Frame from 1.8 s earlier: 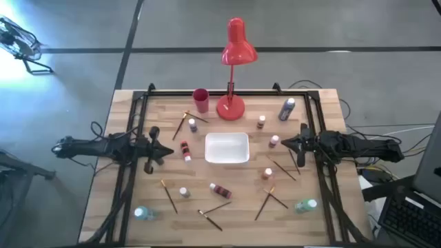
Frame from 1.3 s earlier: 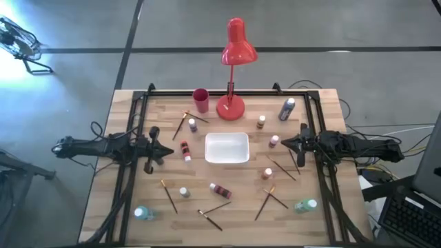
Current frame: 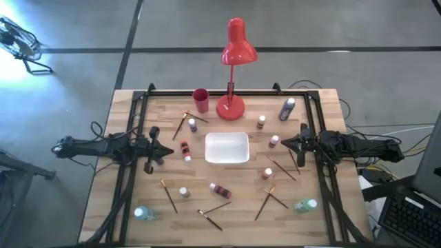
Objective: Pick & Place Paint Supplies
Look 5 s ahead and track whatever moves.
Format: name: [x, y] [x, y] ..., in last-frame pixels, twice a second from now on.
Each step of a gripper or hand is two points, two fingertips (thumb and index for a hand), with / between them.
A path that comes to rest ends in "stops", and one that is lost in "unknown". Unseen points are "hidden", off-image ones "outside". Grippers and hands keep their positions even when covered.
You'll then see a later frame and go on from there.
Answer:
robot's right gripper: [281, 143]/[281, 143] [281, 143]/[281, 143] [281, 143]/[281, 143] [281, 143]/[281, 143] [281, 143]/[281, 143] [281, 143]/[281, 143] [281, 136]/[281, 136] [288, 126]/[288, 126] [288, 129]/[288, 129] [290, 130]/[290, 130] [285, 130]/[285, 130]

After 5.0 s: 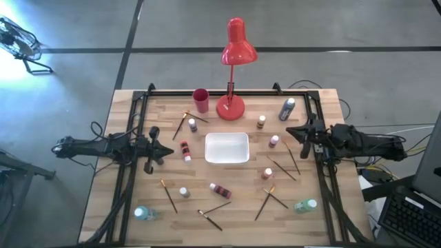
robot's right gripper: [285, 130]/[285, 130] [281, 127]/[282, 124] [274, 128]/[278, 121] [282, 120]/[287, 114] [289, 118]/[295, 113] [295, 114]/[301, 109] [293, 114]/[297, 109] [272, 132]/[273, 127] [269, 144]/[269, 143] [269, 155]/[270, 155] [269, 166]/[269, 166]

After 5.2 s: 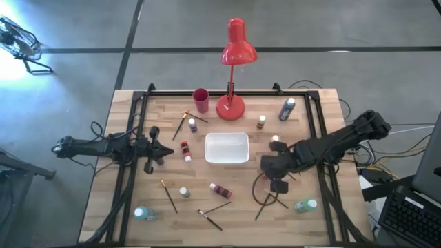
thin dark paintbrush: [275, 198] [275, 198] [275, 198] hidden hidden hidden hidden hidden hidden hidden [242, 154]
robot's right gripper: [269, 171]/[269, 171] [265, 185]/[265, 185] [264, 190]/[264, 190] [262, 194]/[265, 188] [261, 194]/[266, 187] [263, 194]/[267, 188] [263, 192]/[268, 186] [264, 188]/[266, 187] [265, 188]/[265, 188] [253, 165]/[253, 165] [232, 148]/[232, 148]

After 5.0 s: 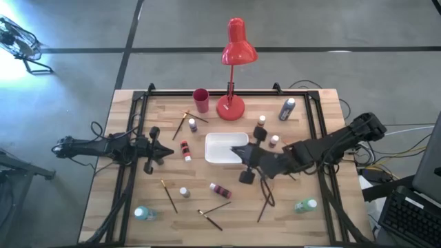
thin dark paintbrush: [242, 154] [229, 153] [227, 146] [217, 139] [209, 136] [208, 136] [208, 136] [208, 136] [205, 127] [203, 114] [202, 101]
robot's left gripper: [175, 153]/[175, 154] [174, 150]/[174, 151] [169, 142]/[169, 142] [174, 132]/[174, 139] [196, 137]/[196, 146] [209, 136]/[209, 146] [208, 134]/[208, 142] [208, 135]/[208, 136] [205, 124]/[205, 125] [199, 96]/[200, 97] [202, 85]/[203, 86]
robot's right gripper: [232, 148]/[232, 148] [217, 152]/[217, 152] [217, 144]/[217, 144] [210, 136]/[210, 135] [199, 137]/[199, 137] [199, 139]/[199, 138] [199, 138]/[199, 138] [199, 138]/[199, 138] [224, 139]/[223, 131] [252, 126]/[252, 120] [268, 121]/[268, 119]

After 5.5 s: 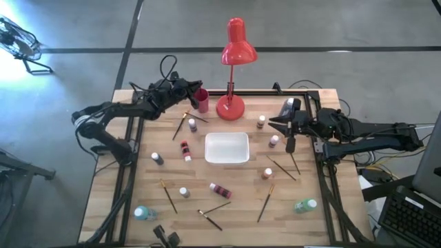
robot's left gripper: [201, 82]/[201, 83] [203, 88]/[203, 89] [203, 92]/[203, 92] [202, 92]/[203, 93] [202, 86]/[205, 89] [190, 83]/[192, 86] [173, 91]/[174, 95] [175, 102]/[175, 106] [180, 102]/[180, 106] [179, 104]/[180, 108] [179, 108]/[180, 112]

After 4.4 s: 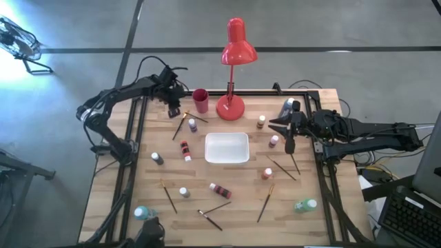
thin dark paintbrush: [196, 117] [196, 117] [197, 117] [197, 115] [198, 113] [197, 109] [197, 97] [198, 85] [202, 84] [207, 85] hidden
hand on the left: outside outside outside outside outside outside outside outside outside [167, 247]/[161, 236] [176, 245]/[171, 233]
robot's left gripper: [179, 103]/[180, 106] [179, 108]/[180, 111] [180, 109]/[180, 112] [181, 108]/[181, 111] [181, 110]/[181, 110] [180, 111]/[180, 111] [177, 102]/[177, 102] [172, 85]/[172, 85] [175, 74]/[175, 74] [179, 75]/[179, 75] [187, 75]/[187, 75]

